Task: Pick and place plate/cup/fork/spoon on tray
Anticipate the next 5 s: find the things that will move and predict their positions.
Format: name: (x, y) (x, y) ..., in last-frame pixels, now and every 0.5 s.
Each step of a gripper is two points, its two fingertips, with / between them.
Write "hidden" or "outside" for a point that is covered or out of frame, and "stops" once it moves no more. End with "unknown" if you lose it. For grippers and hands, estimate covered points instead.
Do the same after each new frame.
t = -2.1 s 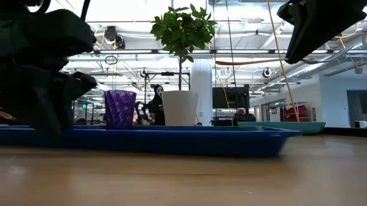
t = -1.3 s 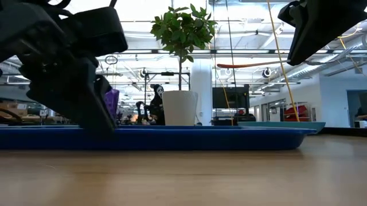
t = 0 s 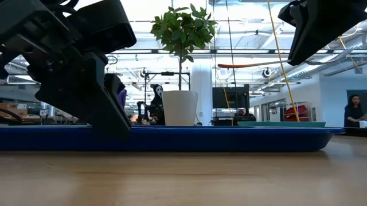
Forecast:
blue tray: (166, 139) (177, 140) (173, 140) stops
fork with orange handle: (275, 64) (275, 64) (275, 64) (275, 64) (268, 66) (251, 76) (236, 90) (241, 95) (246, 98) (254, 100) (266, 123)
robot's left gripper: (130, 133)/(126, 133) (123, 134)/(118, 133) (140, 131)/(134, 127) (130, 131)/(118, 127) (135, 114)/(123, 109) (151, 4)/outside (139, 24)/(130, 17) (146, 33)/(139, 30) (147, 47)/(141, 47) (153, 55)/(149, 56) (154, 54)/(153, 55)
robot's right gripper: (291, 63)/(291, 63) (290, 63)/(290, 63) (290, 63)/(290, 63) (291, 63)/(291, 63) (291, 63)/(291, 63) (274, 73)/(274, 73) (249, 90)/(249, 90) (247, 111)/(247, 111) (248, 91)/(248, 91) (248, 96)/(248, 96) (265, 122)/(265, 122)

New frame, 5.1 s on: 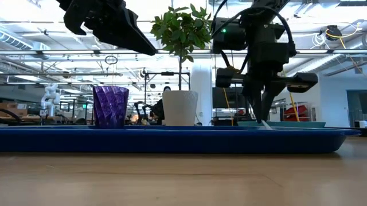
fork with orange handle: (269, 128) (264, 129) (259, 133) stops
teal plate: (282, 128) (282, 128) (282, 128) (282, 128) (282, 128) (282, 127) (277, 124) (269, 116) (247, 93) (214, 76) (198, 86)
robot's left gripper: (155, 53)/(154, 53) (159, 54)/(159, 54) (158, 56)/(157, 56) (154, 61)/(154, 61) (155, 60)/(155, 60) (157, 63)/(156, 64) (154, 65)/(153, 65) (154, 65)/(154, 65) (154, 65)/(154, 65) (153, 65)/(153, 65) (131, 77)/(130, 77)
robot's right gripper: (262, 123)/(262, 123) (259, 126)/(259, 126) (256, 130)/(248, 129) (228, 100)/(223, 97) (267, 108)/(266, 108) (280, 125)/(279, 124) (280, 130)/(280, 129) (273, 111)/(273, 111) (269, 82)/(269, 82) (253, 71)/(253, 71) (248, 90)/(248, 90)

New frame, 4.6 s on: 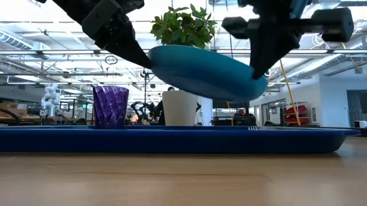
teal plate: (207, 73) (196, 89) (184, 99) (170, 99) (163, 110) (161, 124) stops
robot's left gripper: (153, 66)/(153, 66) (125, 76)/(124, 76) (118, 58)/(116, 57) (120, 59)/(119, 58) (123, 61)/(123, 61) (123, 61)/(122, 61) (123, 61)/(122, 61) (123, 61)/(122, 61) (129, 58)/(128, 57) stops
robot's right gripper: (251, 78)/(251, 78) (245, 89)/(245, 89) (234, 93)/(234, 93) (225, 103)/(225, 103) (226, 101)/(225, 101) (223, 98)/(213, 95) (232, 108)/(221, 105) (238, 94)/(231, 92) (255, 104)/(249, 103) (252, 123)/(247, 120) (255, 129)/(250, 126)

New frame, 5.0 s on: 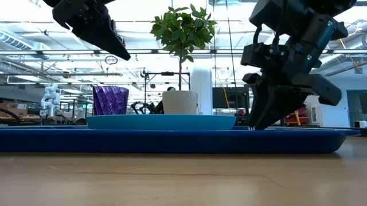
fork with orange handle: (257, 134) (257, 134) (257, 134) (257, 134) (257, 134) (257, 134) (257, 134) (263, 131) (271, 125) (264, 131) (261, 134)
robot's right gripper: (255, 129)/(250, 126) (255, 132)/(250, 128) (260, 135)/(254, 131) (262, 136)/(256, 132) (266, 137)/(259, 133) (244, 122)/(240, 118) (243, 125)/(240, 121) (240, 124)/(238, 119) (249, 131)/(246, 126) (243, 126)/(240, 122) (248, 117)/(246, 113)

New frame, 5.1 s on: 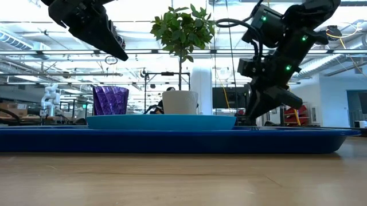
fork with orange handle: (261, 134) (261, 134) (261, 134) (261, 134) (263, 132) (269, 129) (269, 129) (268, 130) (266, 132) (265, 133) (263, 134)
robot's right gripper: (250, 118)/(247, 114) (256, 126)/(253, 122) (251, 124)/(249, 120) (251, 124)/(249, 120) (251, 125)/(248, 121) (249, 130)/(246, 125) (249, 130)/(245, 125) (246, 128)/(243, 124) (250, 130)/(247, 126) stops

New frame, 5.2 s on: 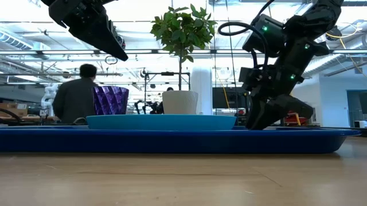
robot's left gripper: (127, 59)/(126, 59) (127, 59)/(126, 59) (127, 59)/(126, 59) (126, 60)/(126, 60) (130, 57)/(129, 56) (139, 19)/(138, 17) (128, 8)/(125, 5) (129, 9)/(126, 6) (126, 13)/(123, 10) stops
robot's right gripper: (251, 132)/(247, 128) (252, 132)/(248, 128) (252, 130)/(247, 125) (248, 109)/(243, 104) (273, 89)/(272, 89) (308, 90)/(307, 97) outside outside outside outside outside

